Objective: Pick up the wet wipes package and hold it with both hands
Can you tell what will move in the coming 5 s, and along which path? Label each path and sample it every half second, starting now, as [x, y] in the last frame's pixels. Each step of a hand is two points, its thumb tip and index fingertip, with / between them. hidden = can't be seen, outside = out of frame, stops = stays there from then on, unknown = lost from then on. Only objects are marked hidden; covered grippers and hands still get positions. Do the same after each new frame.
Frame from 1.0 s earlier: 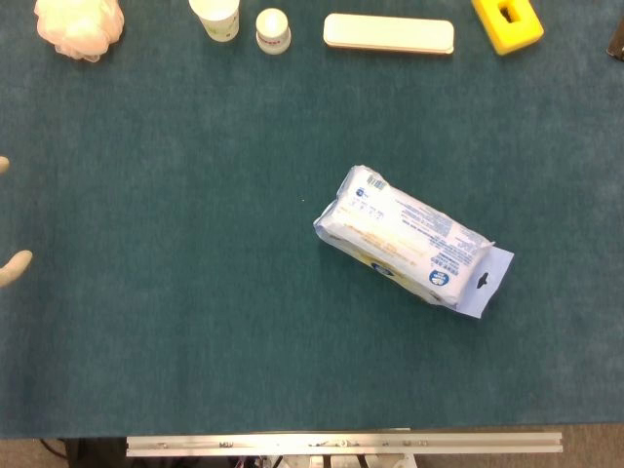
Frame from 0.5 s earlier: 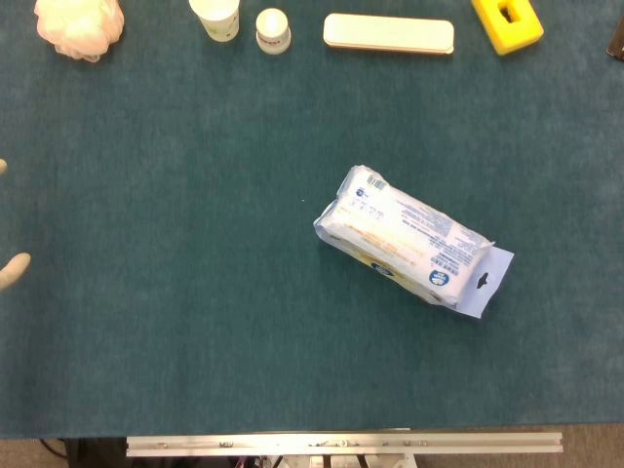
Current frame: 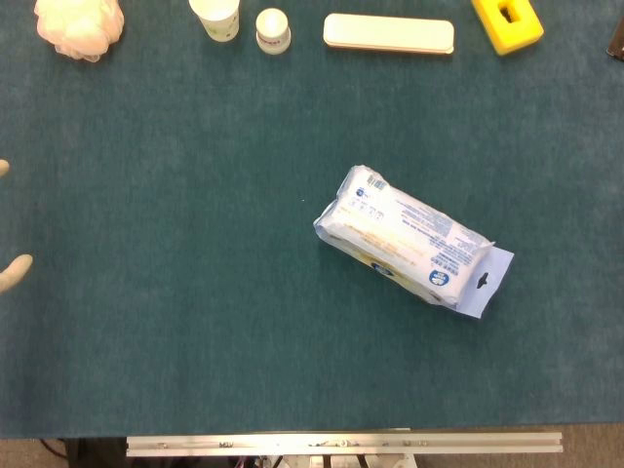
pale purple wet wipes package: [410, 241] [410, 241] [410, 241] [410, 241] [421, 234] [421, 232] [420, 233] [417, 237] [396, 216] [343, 184] [263, 176]
left robot hand: [30, 257]/[7, 165] [19, 256]/[0, 166] [14, 261]/[0, 170] [9, 264]/[0, 173] [17, 262]/[0, 170] [20, 262]/[0, 169] [21, 261]/[0, 168] [21, 257]/[0, 165] [45, 248]/[24, 142] [91, 242]/[76, 115] [125, 235]/[122, 105]
right robot hand: outside [563, 323]/[511, 226] [492, 376]/[410, 306] [461, 390]/[375, 332] [509, 345]/[436, 273] [525, 308]/[464, 223] [509, 277]/[458, 191] [479, 262]/[436, 192] [449, 236]/[412, 168] [397, 210]/[363, 134] [321, 203]/[286, 125]

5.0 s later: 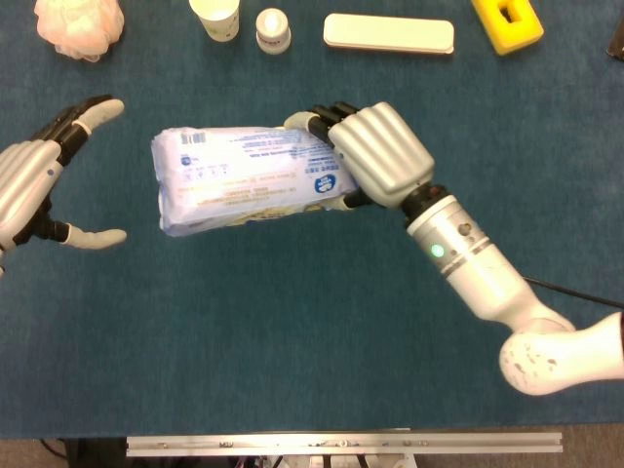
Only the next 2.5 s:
pale purple wet wipes package: [263, 176] [220, 171] [203, 175] [196, 184] [183, 181] [168, 173]
left robot hand: [125, 235]/[122, 105] [131, 237]/[134, 110] [143, 236]/[145, 108] [146, 229]/[147, 129] [133, 222]/[120, 122] [119, 214]/[96, 113]
right robot hand: [321, 203]/[286, 125] [281, 204]/[247, 122] [263, 214]/[229, 136] [257, 225]/[226, 148] [277, 223]/[241, 138] [305, 211]/[261, 112]

